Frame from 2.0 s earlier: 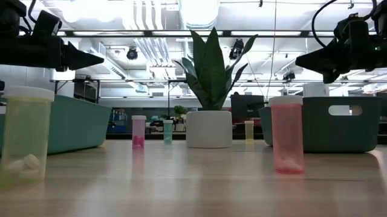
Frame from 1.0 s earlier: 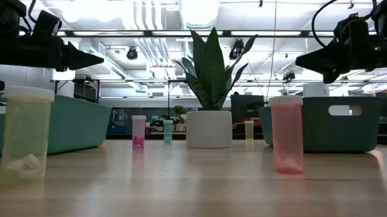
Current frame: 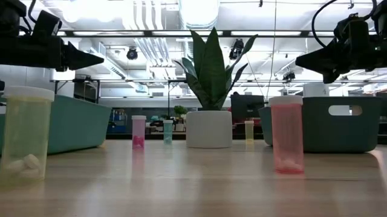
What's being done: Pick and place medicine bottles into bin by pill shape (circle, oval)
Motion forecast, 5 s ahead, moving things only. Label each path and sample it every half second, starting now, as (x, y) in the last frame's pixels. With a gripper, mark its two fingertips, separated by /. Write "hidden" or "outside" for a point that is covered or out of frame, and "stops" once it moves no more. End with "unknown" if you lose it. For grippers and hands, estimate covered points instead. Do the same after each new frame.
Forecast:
robot's left gripper: (103, 65)/(103, 65) (103, 65)/(103, 65) (103, 65)/(103, 65) (103, 65)/(103, 65) (103, 55)/(103, 54) (98, 34)/(98, 34) (91, 11)/(91, 10) (111, 1)/(111, 0) outside stops
robot's right gripper: (292, 79)/(291, 81) (292, 79)/(291, 81) (292, 80)/(291, 80) (291, 77)/(291, 81) (291, 76)/(291, 80) (290, 59)/(290, 63) (281, 37)/(282, 40) (259, 36)/(261, 38) (254, 55)/(256, 55) (253, 83)/(254, 83) (250, 100)/(251, 100)

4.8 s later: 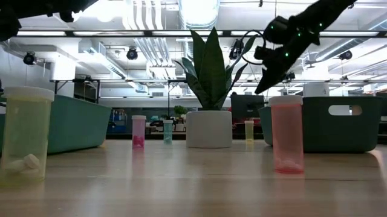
small yellow pill bottle: (249, 132) (249, 132) (249, 132) (249, 132) (249, 132) (252, 128) (266, 112) (279, 95) (290, 83) hidden hidden
robot's right gripper: (252, 96)/(252, 96) (250, 102)/(251, 102) (250, 107)/(251, 106) (243, 124)/(245, 124) (242, 126)/(243, 126) (241, 117)/(242, 118) (253, 74)/(254, 76) (273, 62)/(273, 66) (280, 85)/(281, 89) (276, 113)/(277, 115) (275, 120)/(276, 121)

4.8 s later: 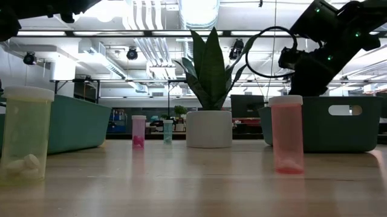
robot's left gripper: outside outside outside outside (139, 13)/(139, 12) (159, 11)/(160, 10) (154, 18)/(155, 17) (127, 51)/(127, 50) (128, 88)/(128, 88) (129, 94)/(126, 93) (139, 104)/(135, 105)
robot's right gripper: (275, 119)/(275, 120) (275, 121)/(276, 122) (275, 121)/(276, 121) (268, 99)/(268, 100) (261, 62)/(260, 64) (266, 26)/(265, 27) (277, 22)/(275, 23) stops

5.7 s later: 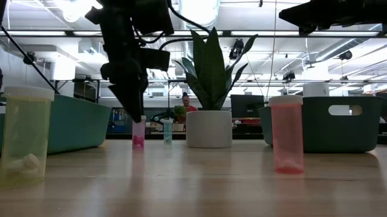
magenta pill bottle: (138, 132) (142, 122) (145, 112) (125, 78) (88, 27) (65, 36) (51, 84) (81, 96) hidden hidden hidden
robot's left gripper: (139, 118)/(136, 120) (141, 118)/(139, 120) (147, 110)/(146, 110) (151, 47)/(151, 44) outside (33, 40)/(30, 33) (65, 76)/(61, 75) (90, 89)/(87, 89) (86, 98)/(83, 99) (83, 111)/(81, 112) (82, 116)/(79, 118)

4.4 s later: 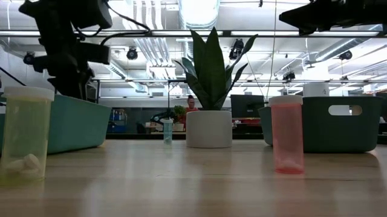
robot's left gripper: (83, 109)/(80, 109) (82, 116)/(79, 118) (83, 115)/(79, 117) (82, 114)/(78, 116) (110, 72)/(108, 70) (111, 81)/(115, 81) (99, 100)/(106, 102) (98, 106)/(109, 107) (96, 114)/(107, 117) (96, 119)/(105, 122) (98, 120)/(104, 122)

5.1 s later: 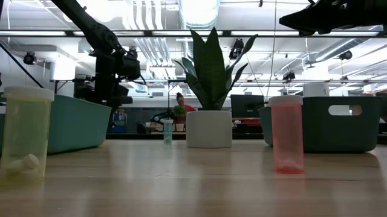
orange pill bottle: hidden hidden (132, 68) (172, 18) (205, 4) (227, 4) (232, 2) (237, 1) (241, 1) (247, 3) (294, 35)
robot's left gripper: (98, 120)/(104, 122) (100, 111)/(104, 112) (130, 55)/(133, 54) (168, 5)/(170, 0) outside (221, 0)/outside outside outside outside outside outside
robot's right gripper: (277, 28)/(276, 29) (277, 28)/(276, 29) (273, 24)/(271, 26) (264, 6)/(262, 8) outside outside (246, 1)/(241, 11) (237, 6)/(234, 15) (238, 11)/(237, 15) (251, 18)/(249, 22) (304, 55)/(300, 58)

